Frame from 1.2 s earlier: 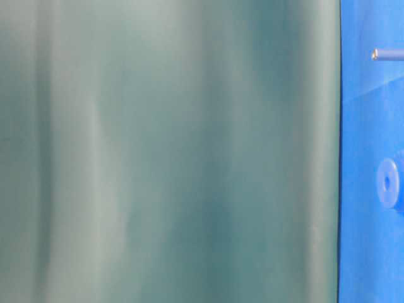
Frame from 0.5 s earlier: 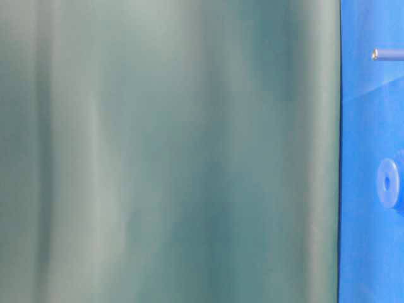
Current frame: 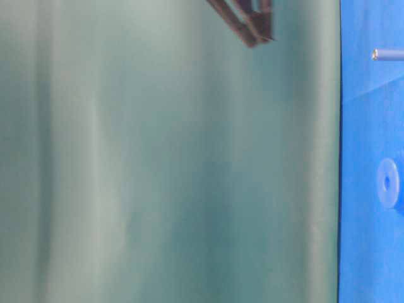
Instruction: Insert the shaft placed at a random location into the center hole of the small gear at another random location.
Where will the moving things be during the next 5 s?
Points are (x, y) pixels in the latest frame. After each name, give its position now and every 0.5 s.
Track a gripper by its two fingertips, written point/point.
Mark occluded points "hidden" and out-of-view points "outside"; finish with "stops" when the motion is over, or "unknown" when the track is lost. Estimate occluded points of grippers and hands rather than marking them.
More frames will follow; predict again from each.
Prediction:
light blue shaft: (399, 55) (399, 55) (399, 55) (398, 54) (384, 54) (345, 58) (336, 109) (336, 166) (343, 183) (374, 185) hidden
black robot gripper: (270, 40)/(254, 45) (344, 56)/(323, 56) (387, 64)/(370, 63) (381, 63)/(375, 63) (365, 63)/(360, 64) (327, 67)/(322, 68) (318, 119)/(314, 119) (318, 176)/(314, 176) (325, 195)/(321, 195) (357, 198)/(353, 198) (372, 196)/(368, 196)

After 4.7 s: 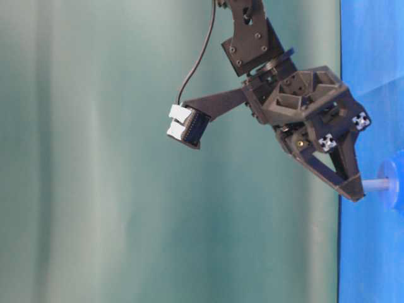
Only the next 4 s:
light blue shaft: (377, 184) hidden hidden hidden hidden hidden (401, 184) stops
black robot gripper: (360, 198)/(356, 198) (378, 196)/(374, 195) (388, 195)/(381, 193) (390, 196)/(378, 191) (390, 199)/(377, 193) (343, 198)/(335, 193) (292, 181)/(287, 180) (282, 128)/(271, 133) (271, 75)/(255, 85)

